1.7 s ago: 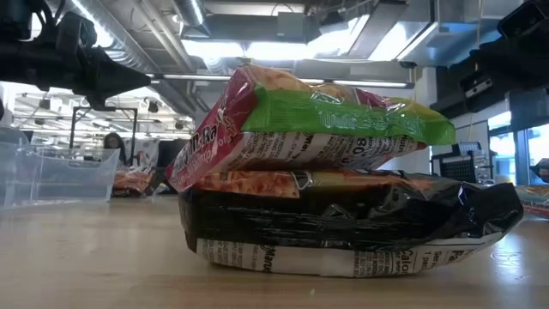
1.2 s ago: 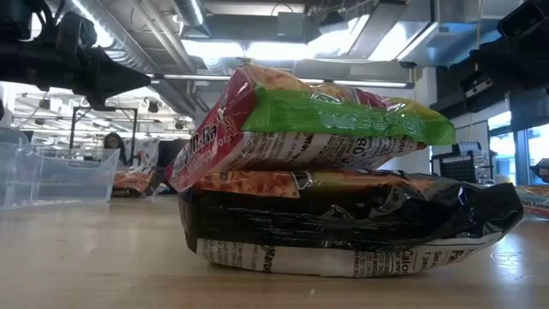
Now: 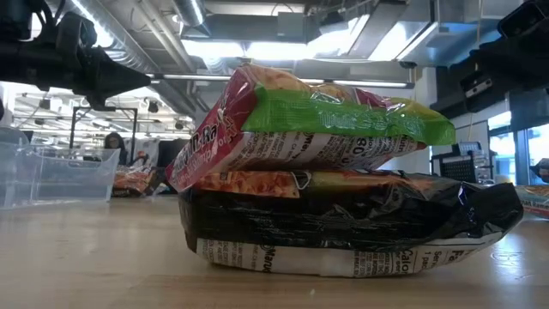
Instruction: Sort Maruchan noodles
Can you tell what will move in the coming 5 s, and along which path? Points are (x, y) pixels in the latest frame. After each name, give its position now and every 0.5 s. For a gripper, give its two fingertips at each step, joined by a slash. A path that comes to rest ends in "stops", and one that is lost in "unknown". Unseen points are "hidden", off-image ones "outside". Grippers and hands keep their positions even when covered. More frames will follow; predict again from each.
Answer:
robot's left gripper: (150, 82)/(150, 81) (149, 55)/(149, 54) (156, 52)/(156, 51) (167, 68)/(167, 68) (171, 79)/(171, 79) (174, 75)/(174, 75) (174, 75)/(174, 75) (196, 73)/(196, 73) (224, 101)/(224, 101) (229, 110)/(229, 110) (230, 109)/(230, 109)
robot's right gripper: (481, 50)/(476, 54) (429, 59)/(428, 62) (406, 88)/(407, 90) (395, 113)/(396, 115) (379, 123)/(391, 132) (356, 150)/(371, 157) (353, 165)/(367, 169) (351, 163)/(364, 171) (352, 163)/(365, 172) (356, 168)/(371, 180) (356, 186)/(372, 201)

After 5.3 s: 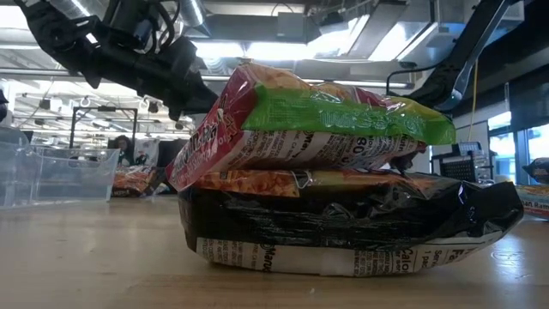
robot's left gripper: (230, 108)/(230, 108) (230, 108)/(230, 108) (231, 106)/(231, 106) (231, 106)/(231, 106) (231, 106)/(231, 106) (231, 106)/(231, 106) (229, 108)/(232, 104) (253, 107)/(257, 103) (282, 133)/(289, 131) (291, 163)/(297, 161) (290, 171)/(296, 170)
robot's right gripper: (356, 181)/(369, 200) (352, 186)/(366, 205) (352, 188)/(363, 203) (350, 188)/(356, 196) (350, 187)/(354, 194) (348, 174)/(352, 181) (351, 176)/(357, 186) (349, 173)/(361, 191) (349, 172)/(360, 190) (356, 180)/(370, 201) (352, 183)/(367, 204)

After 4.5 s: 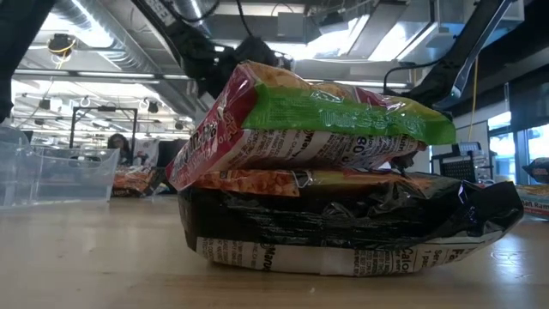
robot's left gripper: (291, 163)/(297, 161) (290, 171)/(296, 170) (289, 188)/(295, 187) (292, 187)/(298, 186) (294, 188)/(300, 187) (299, 184)/(305, 183) (299, 183)/(306, 182) (301, 151)/(307, 149) (278, 102)/(282, 97) (251, 87)/(252, 80) (253, 79)/(254, 72)
robot's right gripper: (356, 180)/(370, 201) (352, 183)/(367, 204) (346, 182)/(361, 203) (340, 178)/(353, 201) (326, 164)/(337, 188) (326, 167)/(333, 182) (327, 170)/(331, 179) (327, 166)/(331, 174) (327, 165)/(331, 173) (321, 146)/(323, 154) (319, 119)/(320, 128)

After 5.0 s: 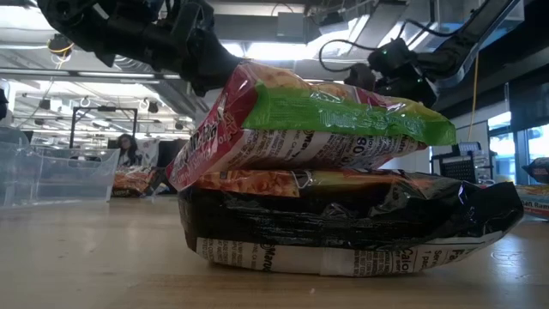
pink and yellow Maruchan noodle packet: hidden hidden (292, 85) (290, 76) (290, 71) (289, 74) (287, 82) (287, 82) hidden hidden hidden
robot's left gripper: (253, 79)/(254, 72) (255, 74)/(256, 66) (254, 79)/(257, 61) (245, 61)/(247, 38) (257, 76)/(257, 51) (280, 76)/(279, 49) (284, 87)/(286, 68) (283, 85)/(283, 74) (277, 92)/(277, 87) (277, 117)/(276, 114) (276, 136)/(276, 134)
robot's right gripper: (319, 119)/(320, 128) (311, 97)/(310, 107) (301, 75)/(299, 85) (299, 72)/(297, 82) (295, 64)/(293, 74) (290, 69)/(289, 79) (288, 70)/(288, 80) (288, 64)/(287, 78) (340, 49)/(332, 71) (350, 87)/(345, 102) (347, 90)/(344, 104)

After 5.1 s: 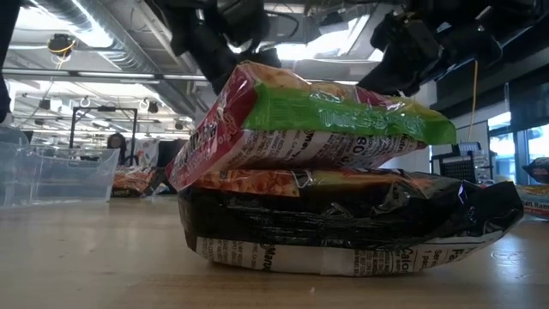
robot's left gripper: (273, 143)/(273, 142) (271, 163)/(270, 164) (273, 156)/(272, 158) (271, 130)/(271, 131) (240, 96)/(239, 90) (220, 97)/(214, 86) (225, 93)/(223, 84) stops
robot's right gripper: (347, 95)/(344, 109) (345, 102)/(342, 115) (346, 102)/(342, 115) (346, 102)/(342, 115) (346, 103)/(343, 116) (338, 103)/(344, 112) (339, 150)/(352, 156) (326, 182)/(340, 192) (325, 181)/(338, 192) (334, 186)/(346, 197) (321, 174)/(334, 180)

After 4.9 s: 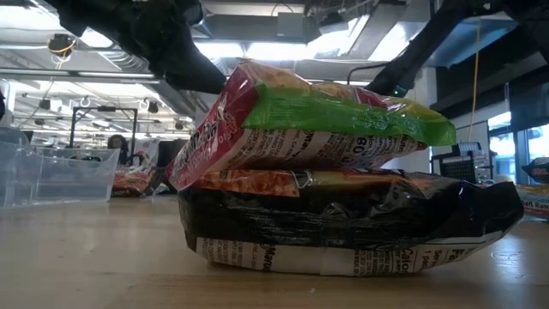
robot's left gripper: (227, 91)/(226, 82) (227, 91)/(227, 83) (227, 91)/(227, 83) (227, 91)/(227, 82) (227, 91)/(227, 83) (227, 91)/(227, 82) (227, 90)/(227, 82) (227, 90)/(227, 82) (229, 86)/(232, 78) (240, 71)/(249, 53) (242, 76)/(250, 50)
robot's right gripper: (326, 177)/(339, 184) (314, 181)/(325, 184) (347, 194)/(357, 197) (339, 162)/(348, 165) (310, 177)/(320, 183) (320, 184)/(329, 196) (317, 187)/(322, 193) (321, 184)/(321, 184) (328, 142)/(328, 142) (311, 102)/(311, 102) (291, 72)/(291, 72)

